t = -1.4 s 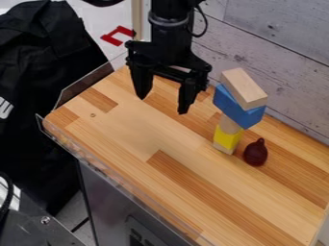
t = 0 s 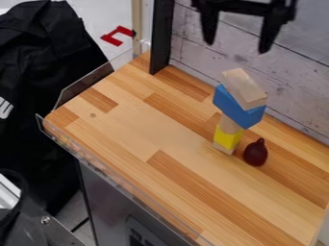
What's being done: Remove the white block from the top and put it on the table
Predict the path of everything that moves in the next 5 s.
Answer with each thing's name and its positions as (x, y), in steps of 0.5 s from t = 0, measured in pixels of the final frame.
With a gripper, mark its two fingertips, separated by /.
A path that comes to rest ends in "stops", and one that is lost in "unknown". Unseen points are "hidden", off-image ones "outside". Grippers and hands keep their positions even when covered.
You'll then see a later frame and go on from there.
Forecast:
pale wooden rectangular block: (244, 89) (244, 89) (244, 89) (244, 89) (244, 89) (244, 89) (244, 89) (240, 89) (240, 89) (231, 64) (206, 58)
black robot gripper: (209, 44)/(263, 53) (220, 51)/(270, 55) (230, 63)/(275, 63) (230, 73)/(273, 73) (227, 79)/(269, 78) (223, 84)/(265, 82) (222, 88)/(264, 85) (228, 90)/(256, 87) (230, 90)/(255, 87) (221, 65)/(247, 61) (194, 58)/(220, 53)

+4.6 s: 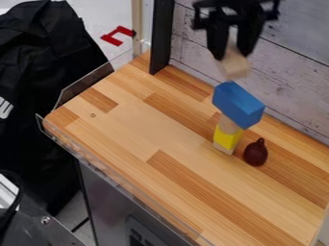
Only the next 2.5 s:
pale wooden rectangular block: (230, 59) (197, 61) (151, 81) (143, 104) (142, 110) (144, 112)
black robot gripper: (219, 60)/(245, 56) (185, 62)/(211, 57) (141, 83)/(166, 76) (136, 108)/(157, 99) (135, 114)/(154, 105) (138, 115)/(155, 105)

